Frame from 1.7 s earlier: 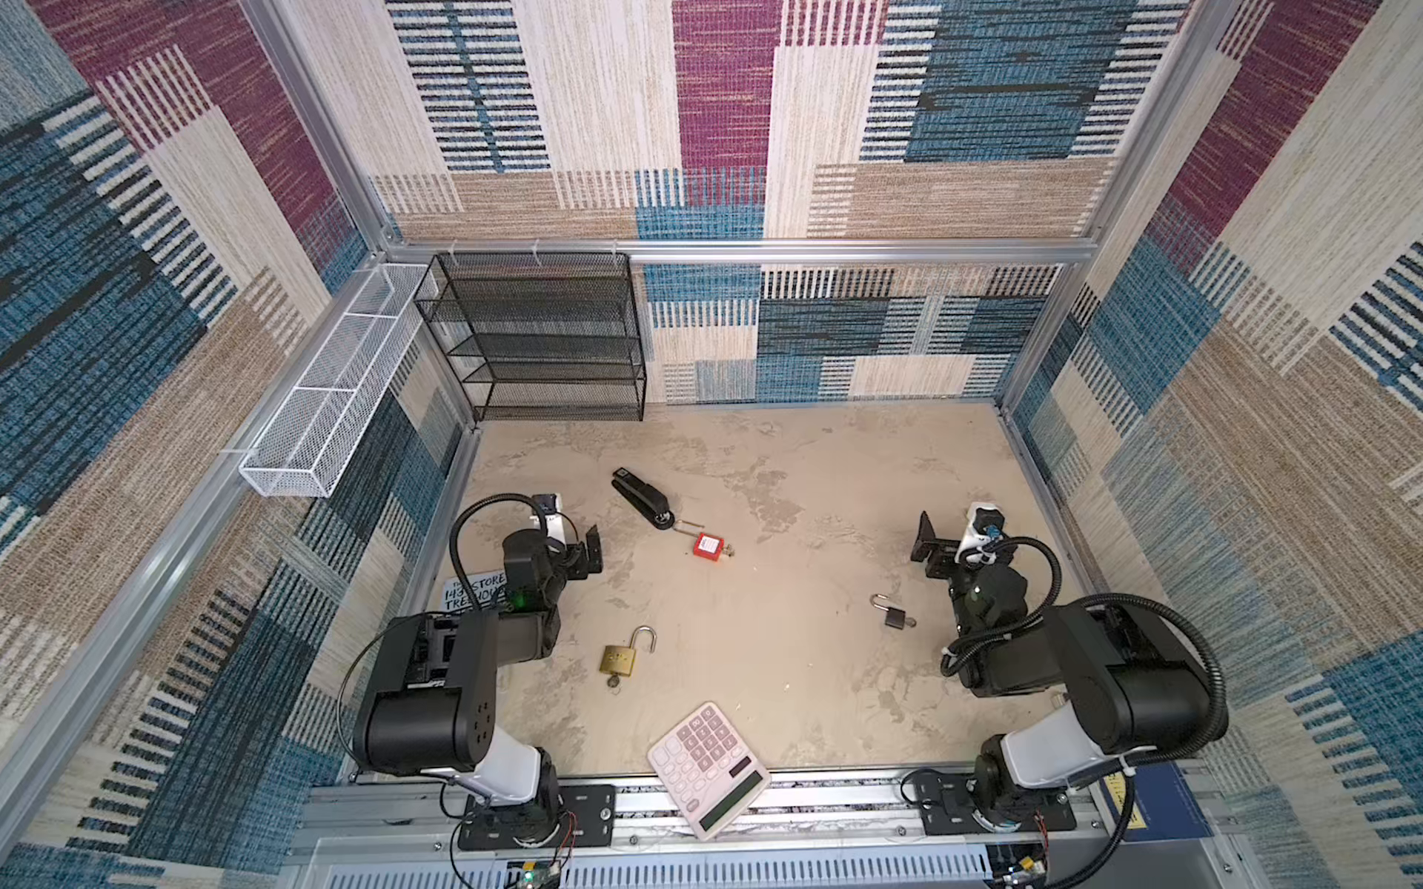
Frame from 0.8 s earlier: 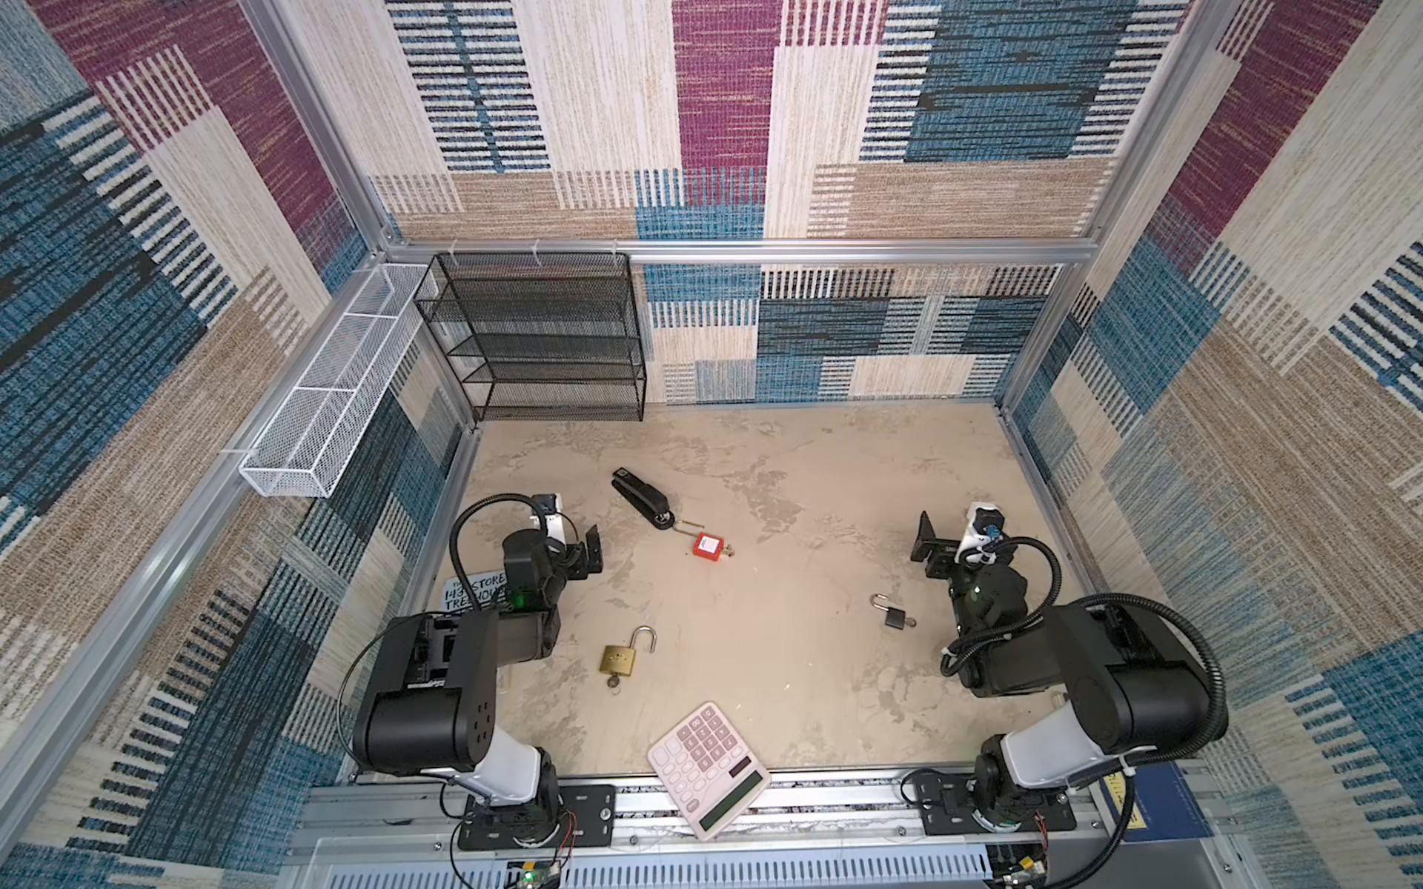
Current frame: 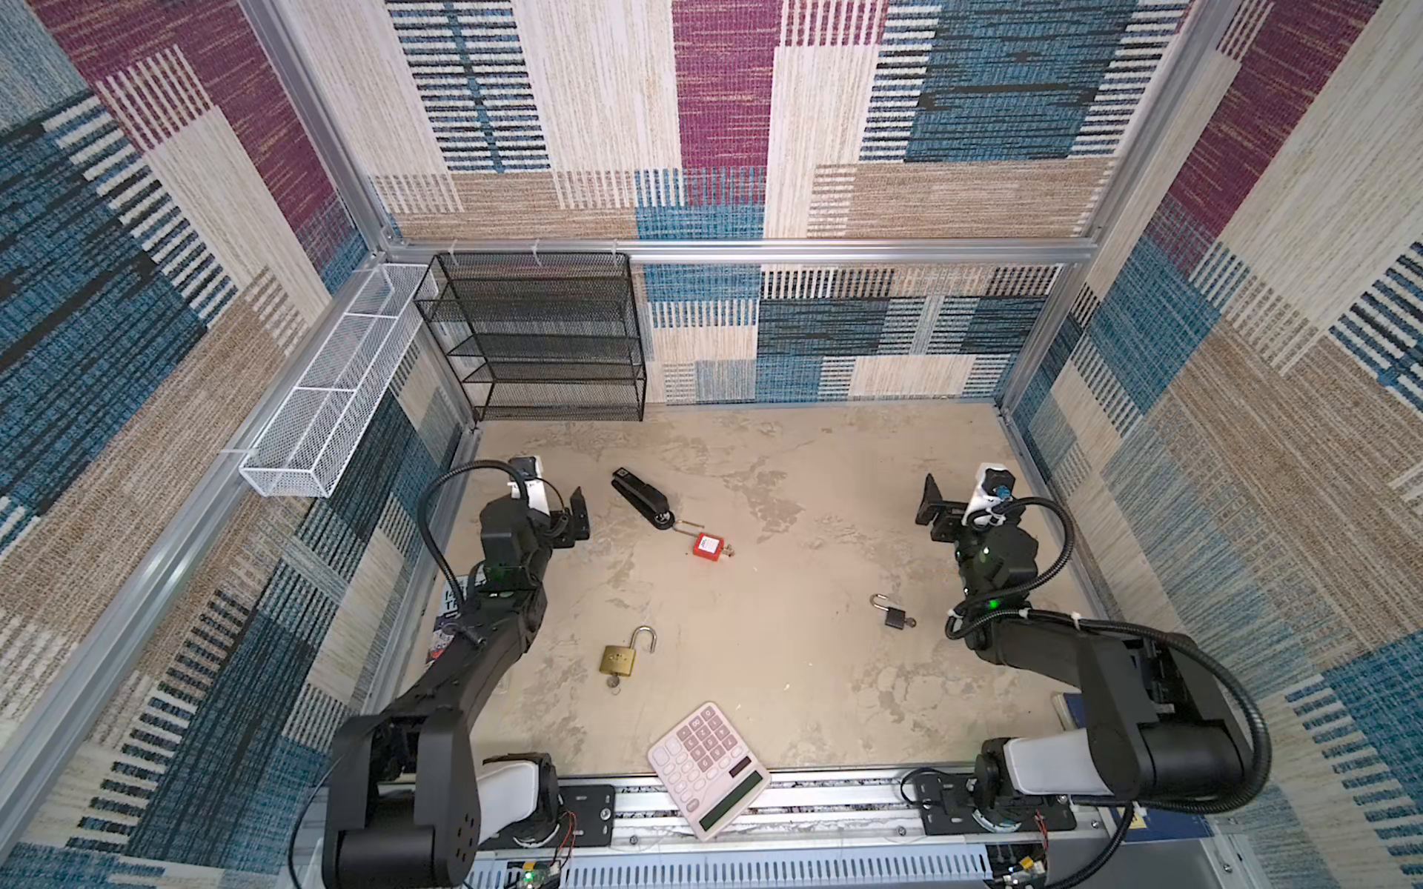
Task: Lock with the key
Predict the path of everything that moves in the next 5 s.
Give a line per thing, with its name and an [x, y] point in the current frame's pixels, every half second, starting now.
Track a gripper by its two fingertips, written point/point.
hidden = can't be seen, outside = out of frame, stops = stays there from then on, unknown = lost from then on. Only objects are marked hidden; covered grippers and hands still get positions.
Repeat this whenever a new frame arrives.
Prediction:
brass padlock: [623, 656] [623, 656] [623, 656] [623, 656] [623, 656] [623, 651] [643, 565] [667, 481] [687, 427] stops
small silver key: [611, 680] [611, 680] [611, 680] [611, 680] [611, 680] [620, 678] [647, 598] [677, 513] [700, 456] stops
robot's left gripper: [519, 494]/[577, 491] [569, 563]/[625, 562] [577, 657]/[632, 650] [581, 671]/[631, 660] [596, 669]/[639, 660] [607, 664]/[633, 658] [631, 581]/[656, 569] [676, 474]/[692, 455] [693, 450]/[704, 429] stops
robot's right gripper: [931, 476]/[990, 483] [894, 472]/[945, 479] [866, 491]/[912, 495] [861, 499]/[905, 504] [857, 503]/[900, 509] [853, 503]/[895, 509] [803, 506]/[837, 496] [723, 478]/[744, 447] [700, 457]/[716, 437] [689, 443]/[700, 432] [686, 443]/[691, 438]

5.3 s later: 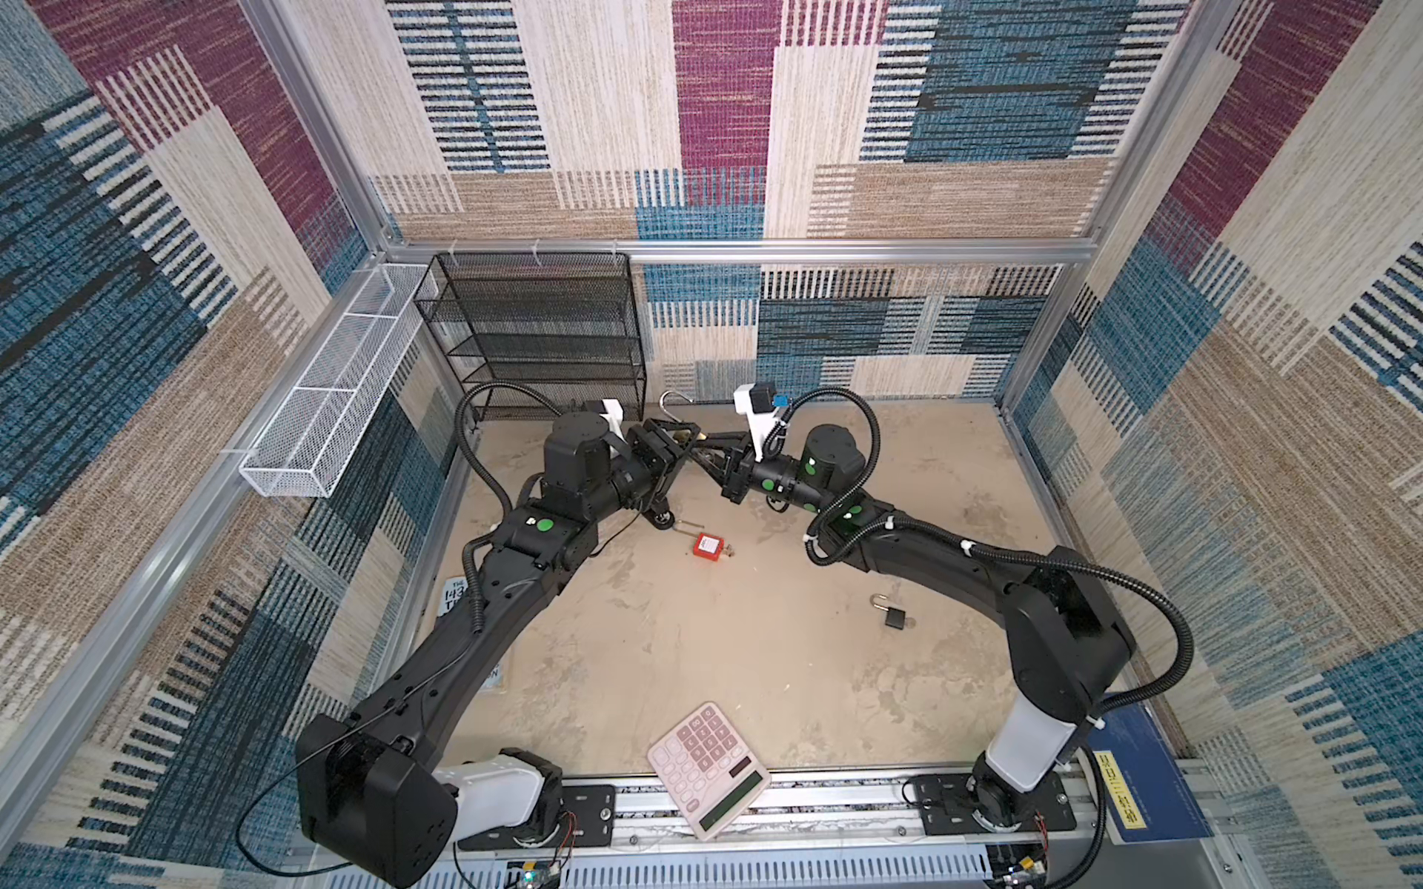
brass padlock: [680, 424] [685, 444] [669, 482] [660, 496] [654, 500] [662, 469] [670, 443] [676, 436] [682, 428] [686, 421] [681, 413]
small silver key: [698, 453] [709, 467] [700, 496] [691, 502] [685, 505] [694, 474] [702, 447] [708, 439] [713, 431] [718, 423] [715, 414]
robot's left gripper: [685, 453]/[697, 427] [623, 457]/[644, 425] [619, 462]/[647, 432] [623, 467]/[650, 437] [622, 473]/[649, 442] [601, 457]/[632, 432] [616, 439]/[653, 450] [629, 428]/[662, 456] [627, 404]/[660, 431] [639, 401]/[659, 413] [642, 407]/[653, 412]
robot's right gripper: [687, 442]/[690, 439] [689, 461]/[693, 455] [678, 498]/[680, 490] [668, 506]/[669, 497] [661, 511]/[661, 501] [671, 482]/[671, 472] [677, 443]/[676, 434] [691, 429]/[690, 421] [698, 439]/[695, 431] [695, 428]/[691, 421] [689, 414]/[685, 406]

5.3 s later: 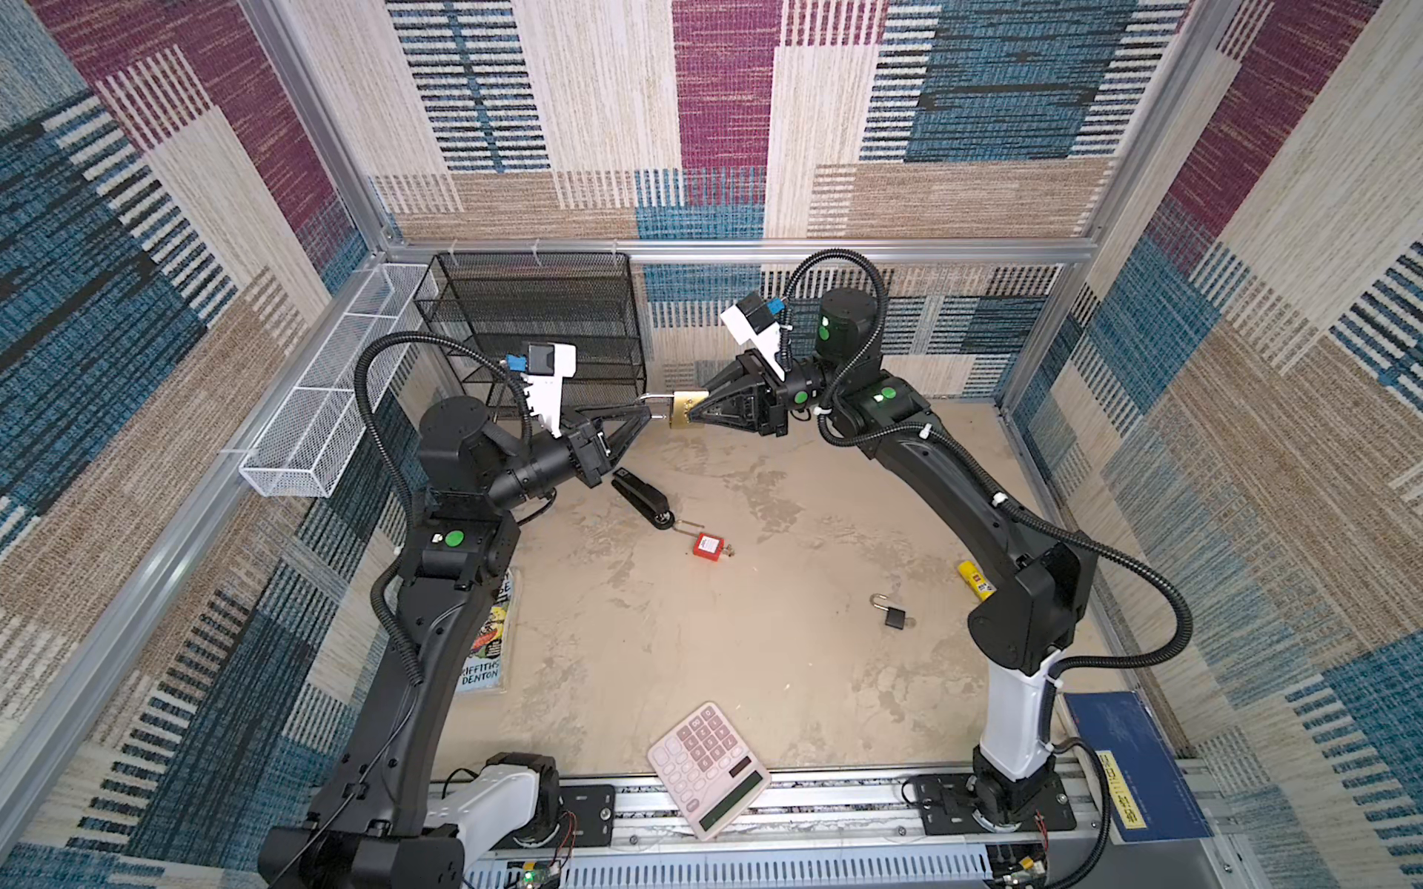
brass padlock: [678, 409] [678, 407] [676, 404] [679, 400] [685, 399] [691, 400] [697, 399] [706, 400] [717, 404] [723, 415] [725, 420]
small silver key: [714, 409] [714, 407] [711, 404] [715, 403] [718, 406] [722, 408] [727, 406] [735, 406] [748, 411] [752, 420] [754, 424]
robot's left gripper: [644, 410]/[648, 411] [647, 412]/[648, 413] [649, 413]/[651, 414] [655, 409]/[657, 410] [672, 398]/[674, 400] [678, 410]/[680, 411] [686, 409]/[688, 411] [687, 416]/[690, 421] [680, 409]/[695, 427] [699, 410]/[704, 416] [705, 416]/[705, 417]
robot's right gripper: [689, 415]/[686, 407] [689, 412]/[685, 405] [687, 412]/[683, 405] [684, 408]/[679, 401] [687, 414]/[681, 406] [700, 412]/[695, 404] [699, 410]/[694, 403] [720, 415]/[716, 408] [725, 411]/[722, 403] [730, 427]/[726, 419] [731, 430]/[727, 422]

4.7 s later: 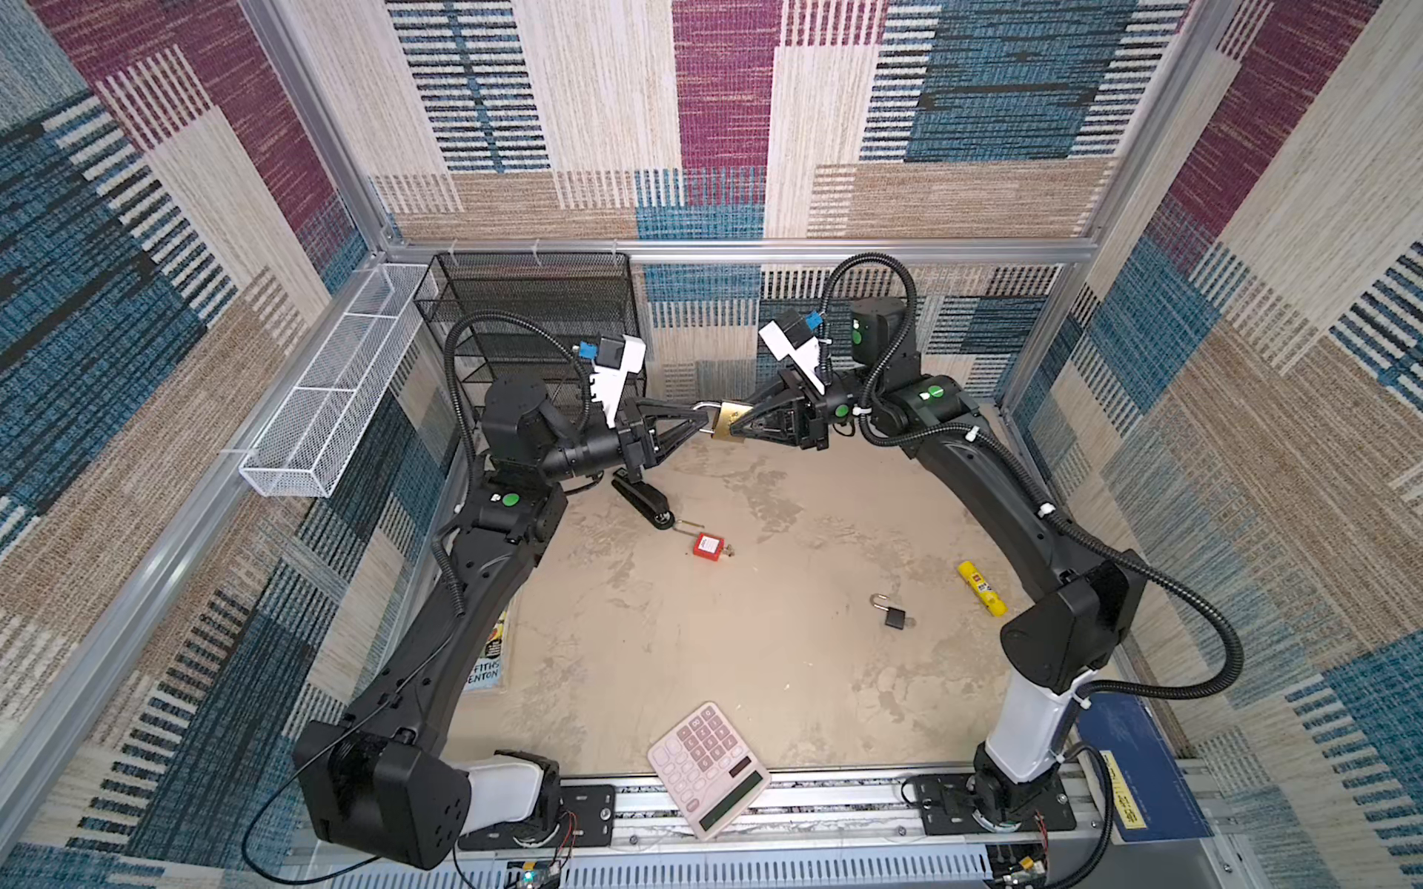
brass padlock: [725, 420] [725, 420] [720, 416] [720, 416] [714, 415] [699, 434] [687, 506] [683, 585] [687, 620] stops
small silver key: [754, 424] [754, 424] [751, 420] [751, 421] [755, 420] [770, 418] [787, 421] [792, 441] [795, 475] stops
robot's left gripper: [704, 414]/[705, 417] [703, 415]/[704, 416] [698, 411]/[699, 412] [697, 411]/[698, 412] [691, 408]/[691, 410] [674, 407]/[675, 409] [676, 511]/[678, 512] [677, 565]/[678, 567] [687, 612]/[688, 613] stops
robot's right gripper: [731, 429]/[727, 421] [737, 434]/[726, 411] [753, 426]/[746, 411] [750, 418]/[749, 416] [758, 416]/[757, 415] [788, 413]/[788, 412] [794, 414]/[794, 413] [801, 443]/[801, 442] [803, 481]/[804, 480] stops

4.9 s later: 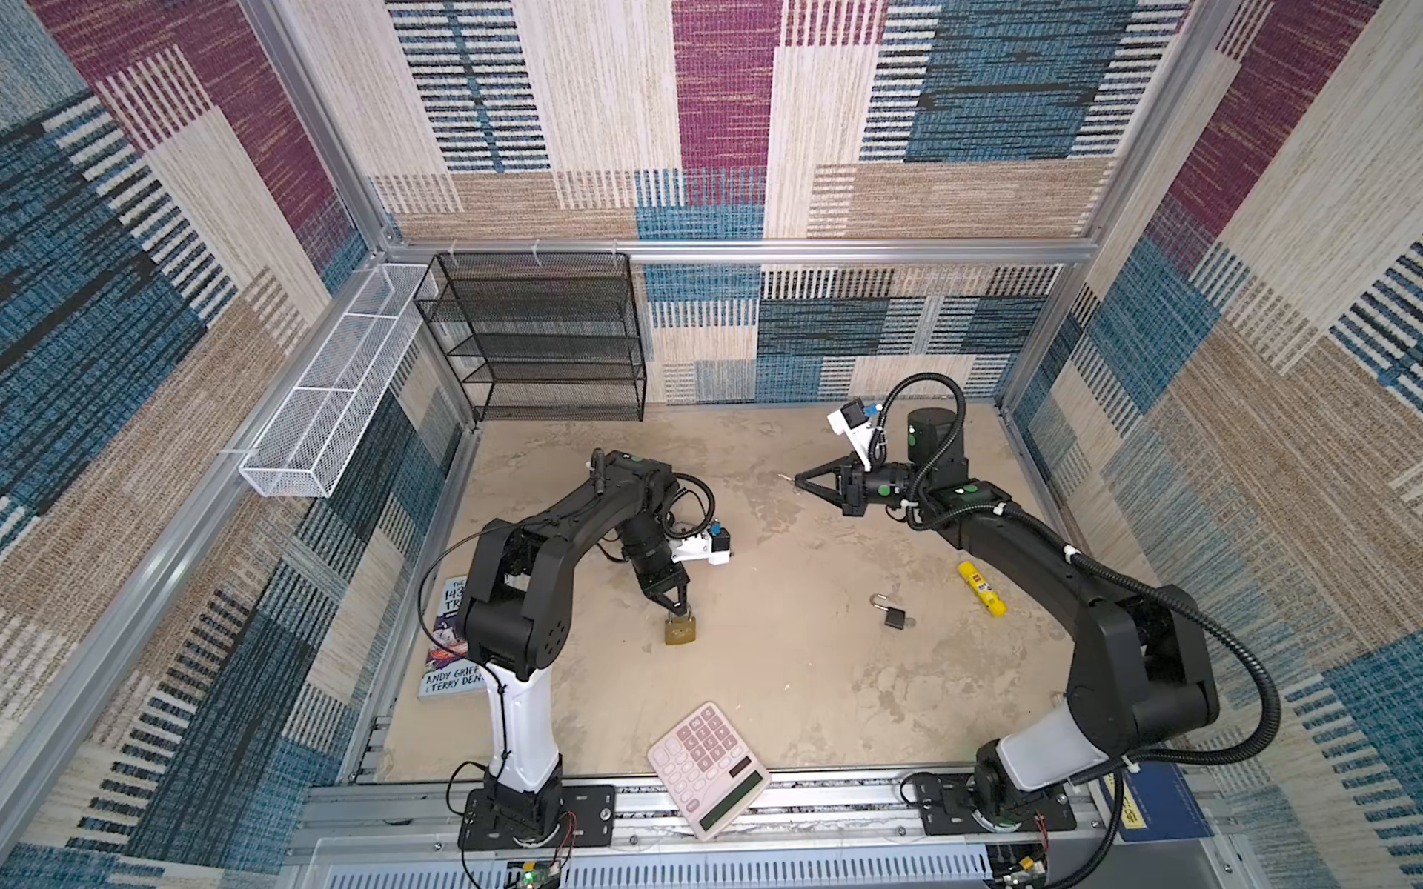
small silver key: [792, 480] [792, 478] [792, 478] [790, 481] [791, 484] [781, 501] [749, 533] [745, 560] [727, 589] [717, 605] [716, 616]
robot's left gripper: [682, 613]/[683, 614] [682, 614]/[682, 615] [685, 614]/[685, 616] [684, 605]/[686, 611] [683, 589]/[687, 599] [668, 553]/[678, 566] [648, 563]/[667, 573] [637, 566]/[660, 576] [641, 572]/[664, 580] [640, 581]/[663, 588] [640, 584]/[663, 591]
robot's right gripper: [796, 480]/[797, 480] [796, 477]/[797, 477] [796, 478]/[797, 477] [795, 481]/[795, 481] [797, 485]/[797, 485] [788, 497]/[789, 496] [748, 540]/[748, 540] [733, 564]/[733, 565] [735, 593]/[736, 594] [718, 617]/[719, 618] [723, 625]/[724, 626]

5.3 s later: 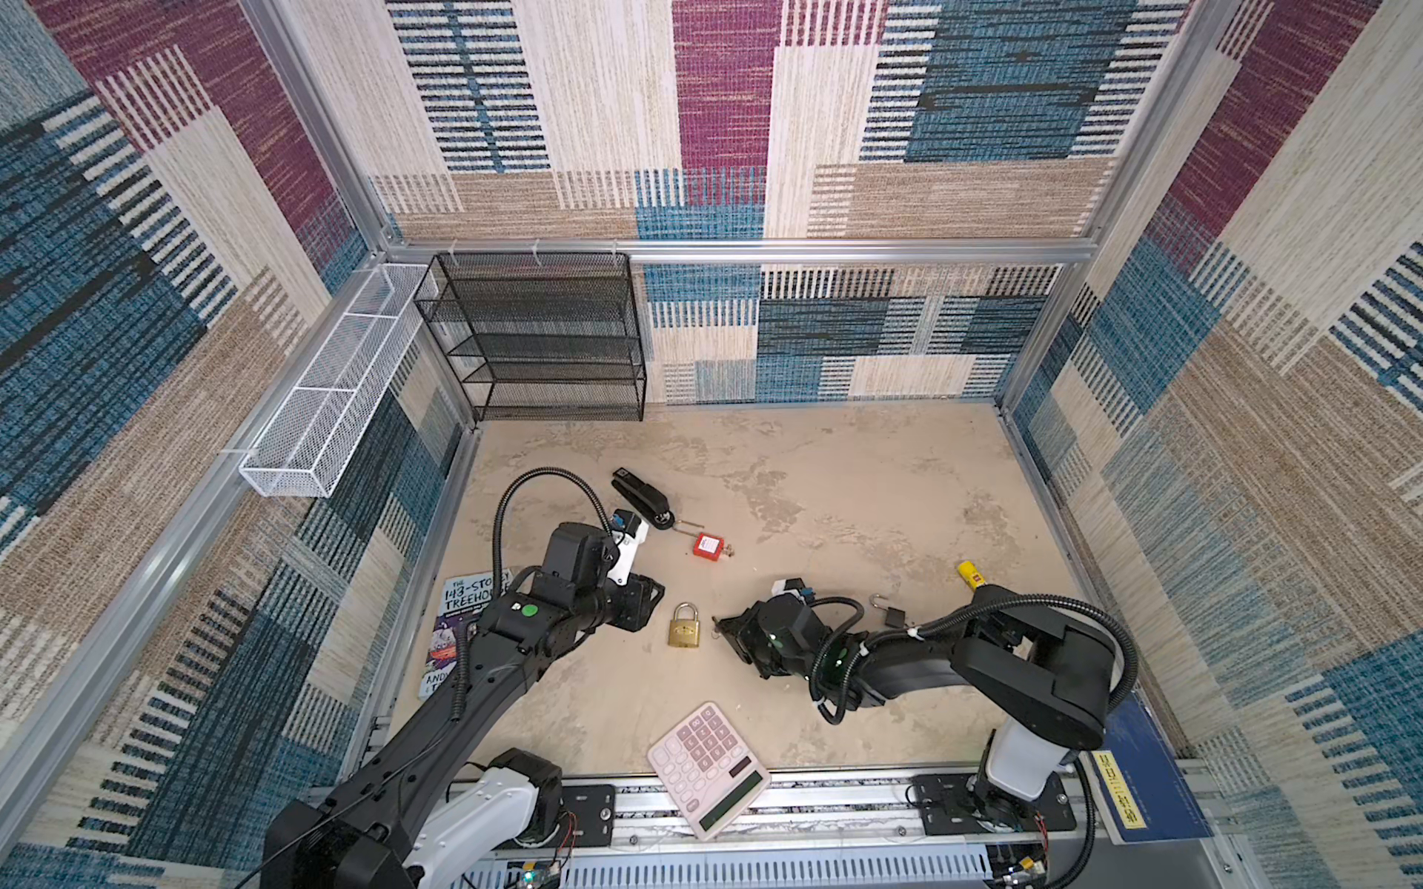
robot's right gripper: [720, 624]/[721, 626] [718, 628]/[719, 629] [710, 624]/[720, 639] [701, 607]/[722, 642] [706, 600]/[729, 637] [707, 601]/[732, 637] [707, 601]/[736, 634] [704, 611]/[733, 644] [689, 613]/[717, 646] [696, 564]/[726, 591] [722, 509]/[761, 494]

